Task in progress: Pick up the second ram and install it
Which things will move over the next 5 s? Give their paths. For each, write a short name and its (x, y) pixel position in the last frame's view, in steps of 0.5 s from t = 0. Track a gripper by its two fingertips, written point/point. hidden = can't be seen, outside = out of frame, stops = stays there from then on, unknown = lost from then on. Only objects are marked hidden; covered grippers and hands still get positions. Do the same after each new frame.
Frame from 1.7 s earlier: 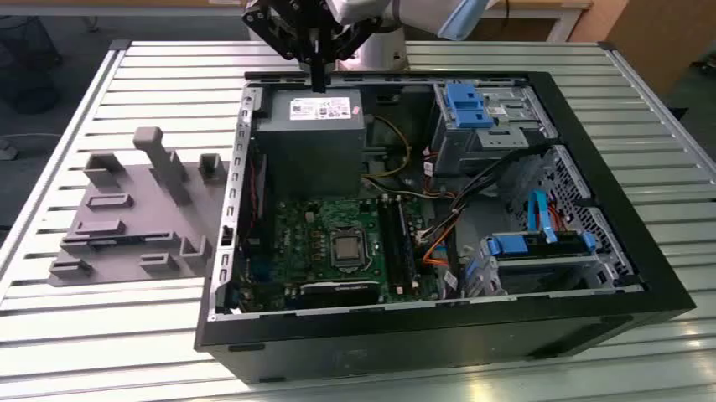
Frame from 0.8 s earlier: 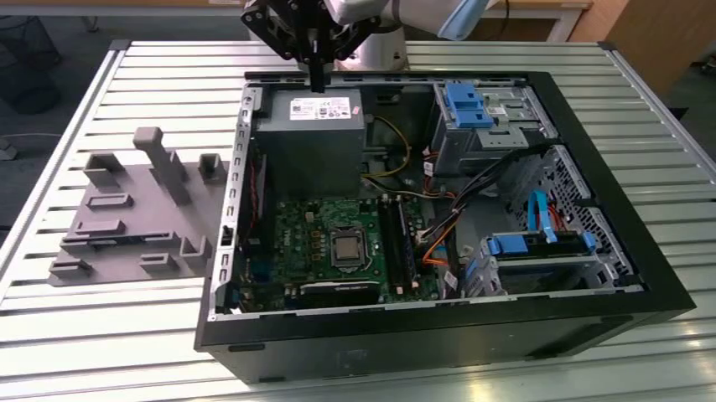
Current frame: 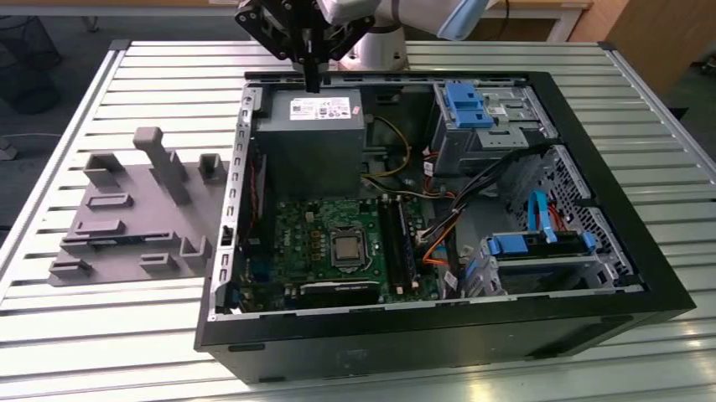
gripper: (314, 101)/(313, 101) (312, 101)/(311, 101) (310, 101)/(310, 101) (310, 101)/(309, 101) (309, 101)/(308, 101) (308, 101)/(308, 101) (307, 101)/(307, 101) (306, 101)/(306, 101) (306, 101)/(306, 101) (303, 101)/(302, 101) (298, 102)/(297, 102)

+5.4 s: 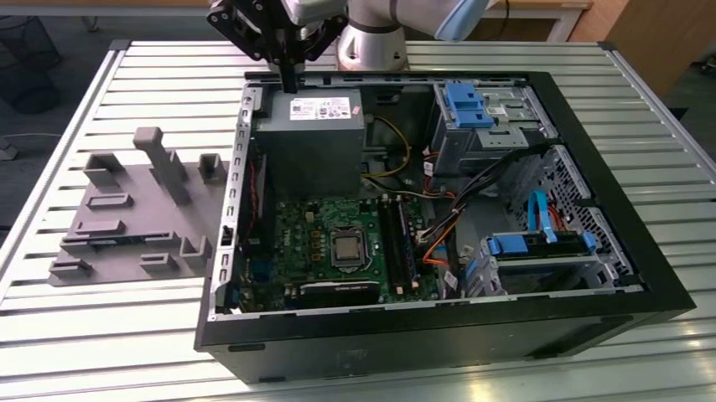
gripper: (292, 102)/(292, 102) (285, 102)/(285, 102) (278, 102)/(277, 102) (269, 103)/(268, 103) (259, 103)/(259, 103) (256, 103)/(256, 103) (255, 103)/(255, 103) (248, 103)/(247, 103) (237, 104)/(236, 104) (222, 105)/(222, 105) (210, 108)/(210, 108)

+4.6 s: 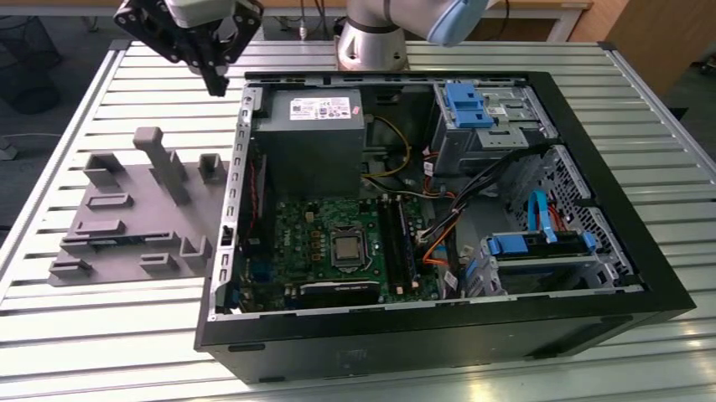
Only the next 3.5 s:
gripper: (220, 105)/(219, 105) (209, 109)/(208, 109) (202, 114)/(201, 114) (193, 115)/(193, 115) (177, 117)/(176, 117) (158, 118)/(157, 118) (142, 122)/(142, 122) (136, 126)/(136, 126)

